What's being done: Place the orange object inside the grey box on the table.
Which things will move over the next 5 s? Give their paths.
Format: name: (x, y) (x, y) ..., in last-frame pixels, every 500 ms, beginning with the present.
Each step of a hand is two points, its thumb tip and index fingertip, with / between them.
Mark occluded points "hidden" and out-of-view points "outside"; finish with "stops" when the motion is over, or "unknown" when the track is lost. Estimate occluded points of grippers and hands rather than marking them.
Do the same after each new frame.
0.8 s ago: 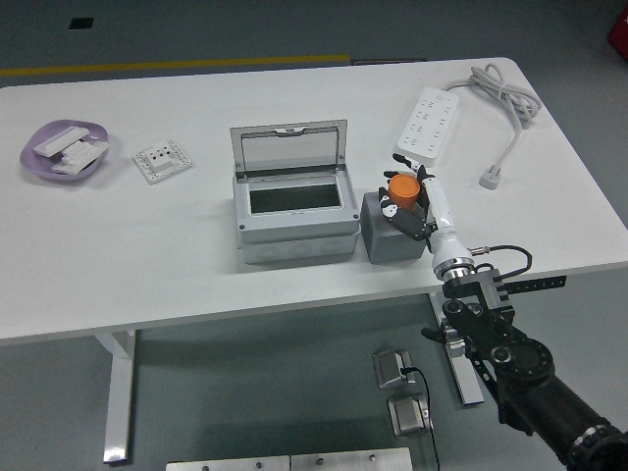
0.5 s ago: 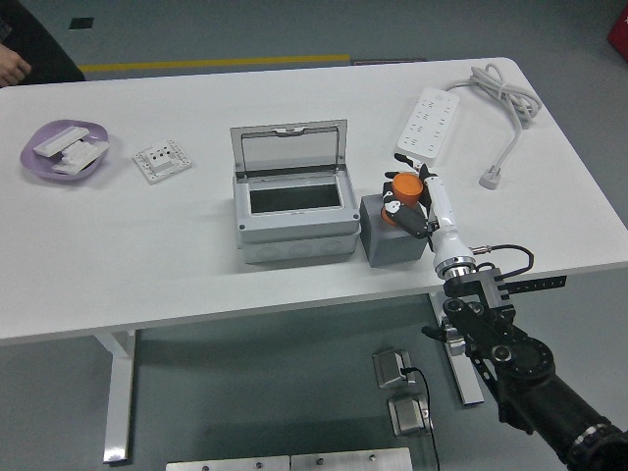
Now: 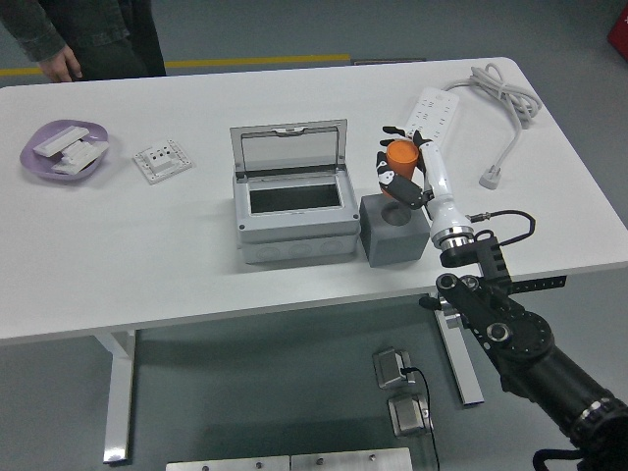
orange cylinder: (399, 168) (347, 171) (315, 173) (315, 174) (305, 186) (287, 208) hidden hidden hidden hidden hidden
transparent hinged lid of grey box: (289, 148) (289, 148) (289, 148) (289, 148) (289, 148) (289, 148) (289, 148) (289, 148) (289, 151) (290, 164) (293, 185)
white and black robot hand: (381, 164)/(384, 129) (330, 183)/(319, 144) (300, 196)/(280, 155) (301, 199)/(279, 160) (294, 200)/(274, 148) (272, 199)/(261, 116) (253, 177)/(257, 91) (274, 159)/(287, 77) (281, 184)/(285, 106) (275, 216)/(269, 137) (285, 231)/(277, 155)
human hand on the left: (80, 76)/(70, 83) (108, 66)/(97, 72) (145, 52)/(139, 57) (173, 42)/(172, 48) (168, 44)/(166, 51) (169, 43)/(166, 50) (169, 43)/(166, 49) (168, 43)/(166, 50) (168, 42)/(166, 49) (171, 40)/(169, 47) (150, 16)/(151, 23)
human hand on the right: outside outside (273, 129)/(282, 140) (280, 136)/(288, 152) (275, 133)/(286, 156) (274, 132)/(286, 161) (273, 132)/(286, 159) (273, 132)/(286, 159) (273, 132)/(286, 162) (273, 134)/(285, 153) (273, 141)/(285, 157)

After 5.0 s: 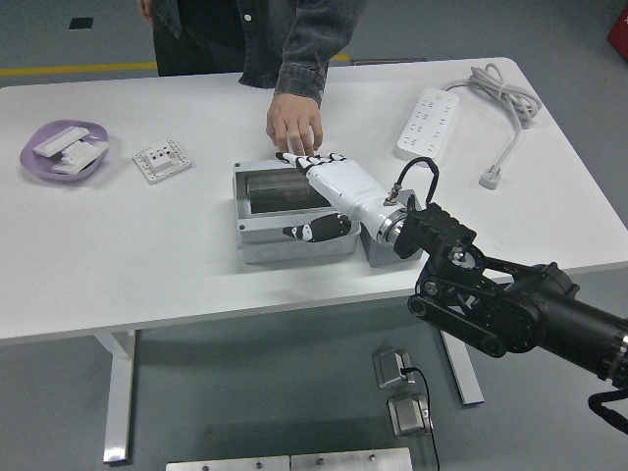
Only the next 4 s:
white and black robot hand: (285, 231)/(277, 155) (321, 198)/(325, 123) (383, 149)/(413, 68) (490, 102)/(543, 31) (572, 88)/(601, 34) (587, 93)/(607, 41) (574, 98)/(616, 45) (542, 105)/(626, 47) (537, 102)/(626, 57)

